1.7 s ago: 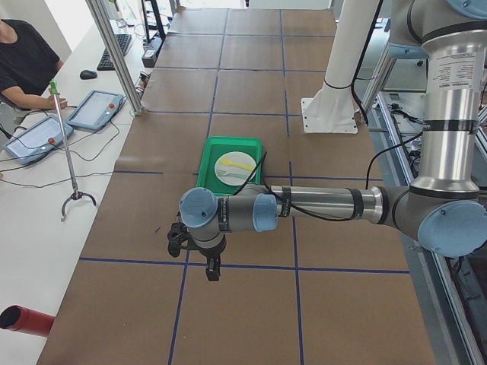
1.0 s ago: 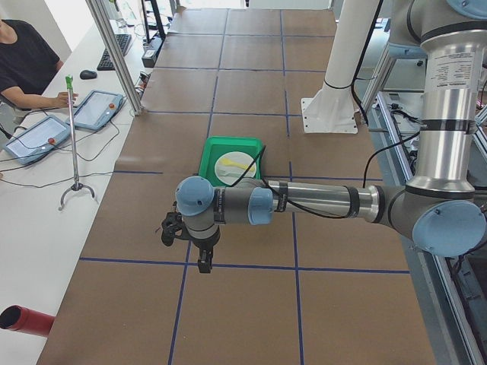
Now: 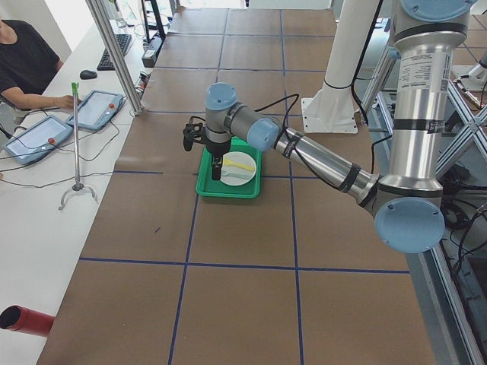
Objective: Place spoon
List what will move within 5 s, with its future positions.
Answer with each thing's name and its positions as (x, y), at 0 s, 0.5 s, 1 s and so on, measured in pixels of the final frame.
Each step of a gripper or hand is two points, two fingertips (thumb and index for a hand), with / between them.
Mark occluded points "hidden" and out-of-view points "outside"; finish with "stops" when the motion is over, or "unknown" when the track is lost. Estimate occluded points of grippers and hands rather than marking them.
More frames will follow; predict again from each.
yellow plastic spoon: (236, 164) (236, 164) (236, 164) (236, 164) (236, 164) (236, 162) (235, 159) (235, 155) (235, 150) (235, 145) (237, 146)
robot's left gripper: (216, 181)/(218, 160) (224, 169)/(224, 152) (232, 170)/(232, 154) (237, 171)/(237, 156) (238, 171)/(238, 159) (238, 170)/(238, 161) (238, 166)/(238, 163) (238, 161)/(238, 158) (238, 153)/(238, 150) (237, 145)/(237, 142) (240, 147)/(240, 144)

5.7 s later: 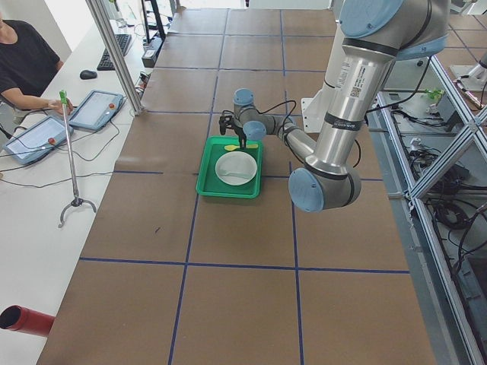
person's hand: (66, 100)/(72, 105) (65, 100)/(72, 105) (65, 100)/(71, 104) (62, 100)/(66, 107) (64, 100)/(68, 107) (67, 100)/(70, 106) (67, 98)/(72, 105) (66, 94)/(74, 103) stops
robot's left gripper: (243, 149)/(243, 147) (241, 148)/(241, 139) (230, 137)/(232, 124) (211, 134)/(214, 119) (191, 169)/(201, 153) (182, 232)/(193, 208) (205, 268)/(211, 240) (227, 285)/(229, 255) (225, 280)/(228, 251) (225, 273)/(229, 245) (226, 269)/(230, 241)

